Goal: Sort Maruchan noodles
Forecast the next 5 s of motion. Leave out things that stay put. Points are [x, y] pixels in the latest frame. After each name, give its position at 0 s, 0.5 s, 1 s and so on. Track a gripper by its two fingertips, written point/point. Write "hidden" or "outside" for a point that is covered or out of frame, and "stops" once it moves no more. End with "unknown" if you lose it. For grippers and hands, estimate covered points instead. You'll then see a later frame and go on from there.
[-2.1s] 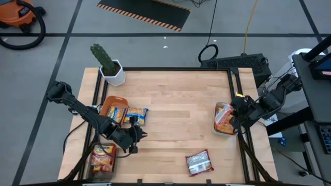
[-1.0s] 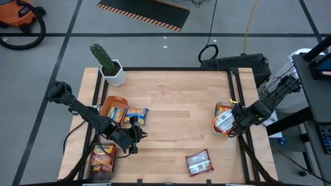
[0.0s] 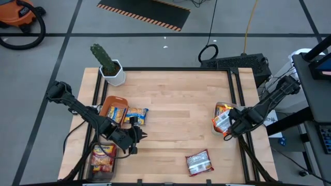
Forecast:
blue noodle packet: [136, 116] [136, 116] [136, 116] [136, 116] [136, 116] [136, 116] [136, 116] [135, 116] [132, 114] [126, 108] [119, 105]
robot's left gripper: [147, 134]/[147, 136] [148, 134]/[147, 135] [148, 134]/[148, 135] [148, 134]/[148, 135] [150, 129]/[150, 131] [148, 126]/[148, 129] [146, 122]/[143, 129] [143, 120]/[142, 124] [145, 121]/[145, 121] [140, 110]/[140, 110] [128, 100]/[128, 100]
robot's right gripper: [239, 126]/[240, 124] [236, 120]/[237, 119] [232, 118]/[233, 117] [214, 117]/[214, 117] [188, 125]/[188, 125] [188, 117]/[188, 117] [189, 104]/[189, 104] [188, 102]/[188, 102] [188, 103]/[188, 102] [188, 103]/[188, 103] [187, 106]/[187, 106]

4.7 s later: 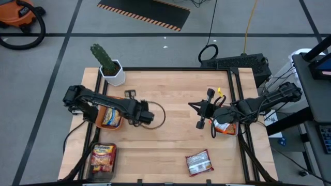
blue noodle packet: [124, 106] [116, 105] [114, 104] [113, 115] stops
robot's left gripper: [134, 104]/[134, 104] [124, 96]/[124, 96] [114, 90]/[114, 91] [109, 98]/[109, 98] [108, 107]/[108, 108] [112, 109]/[112, 110] [119, 107]/[120, 110] [138, 109]/[138, 112] [139, 118]/[139, 121] [141, 123]/[141, 126] [143, 121]/[143, 125]
robot's right gripper: [188, 103]/[188, 103] [188, 110]/[188, 110] [188, 114]/[188, 114] [188, 116]/[188, 116] [188, 116]/[188, 116] [188, 116]/[188, 116] [188, 116]/[188, 116] [191, 118]/[191, 118] [187, 138]/[188, 137] [184, 154]/[185, 151] [183, 159]/[184, 157]

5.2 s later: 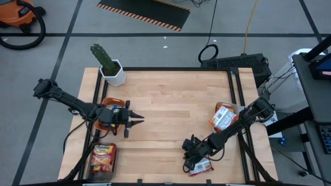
red noodle packet: [199, 163] [200, 164] [200, 164] [189, 153] [178, 132] [170, 111] [172, 97] [170, 98] [168, 101] [167, 101] [162, 107]
robot's left gripper: [144, 118]/[144, 121] [146, 118]/[146, 121] [148, 121]/[148, 124] [148, 124]/[148, 127] [150, 120]/[150, 123] [152, 114]/[152, 122] [155, 107]/[159, 118] [160, 101]/[165, 111] [166, 96]/[172, 105] [167, 97]/[172, 104] [165, 101]/[169, 106]
robot's right gripper: [183, 159]/[184, 156] [184, 160]/[185, 157] [185, 159]/[185, 158] [178, 146]/[178, 146] [175, 123]/[175, 123] [171, 101]/[171, 101] [171, 92]/[171, 92] [168, 90]/[168, 90] [167, 91]/[167, 91] stops

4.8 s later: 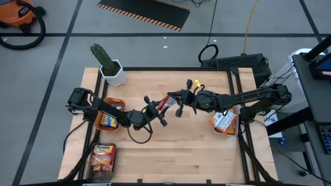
red noodle packet: [167, 101] [155, 115] [144, 128] [127, 142] [112, 148] [98, 153] [95, 155] [97, 157] [95, 159] [101, 165] [99, 169]
robot's left gripper: [167, 100]/[171, 104] [161, 106]/[164, 111] [146, 123]/[148, 129] [124, 142]/[124, 148] [112, 147]/[110, 153] [103, 151]/[98, 156] [99, 153]/[94, 158] [100, 154]/[95, 160] [101, 153]/[95, 162] [100, 159]/[93, 169] [102, 159]/[94, 169]
robot's right gripper: [168, 93]/[168, 93] [169, 94]/[169, 92] [181, 98]/[182, 95] [181, 102]/[182, 99] [180, 107]/[181, 104] [179, 104]/[180, 101] stops

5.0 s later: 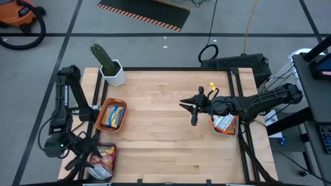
robot's left gripper: [102, 159]/[94, 169] [115, 145]/[110, 156] [122, 113]/[122, 119] [126, 107]/[126, 112] [127, 106]/[127, 111] [128, 100]/[129, 104] [129, 103]/[129, 104] [132, 107]/[132, 107] [133, 105]/[133, 105] [133, 104]/[133, 104] [133, 102]/[133, 102]
robot's right gripper: [179, 104]/[180, 101] [179, 103]/[180, 100] [184, 102]/[184, 102] [185, 93]/[185, 93] [192, 95]/[192, 95] [197, 98]/[197, 98] [201, 101]/[201, 101] [202, 102]/[202, 102] [202, 103]/[202, 103] [204, 103]/[204, 103] [205, 102]/[205, 102]

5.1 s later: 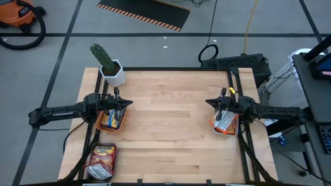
robot's right gripper: [205, 102]/[205, 102] [208, 101]/[208, 101] [209, 100]/[209, 100] [208, 106]/[208, 106] [207, 110]/[207, 110] stops

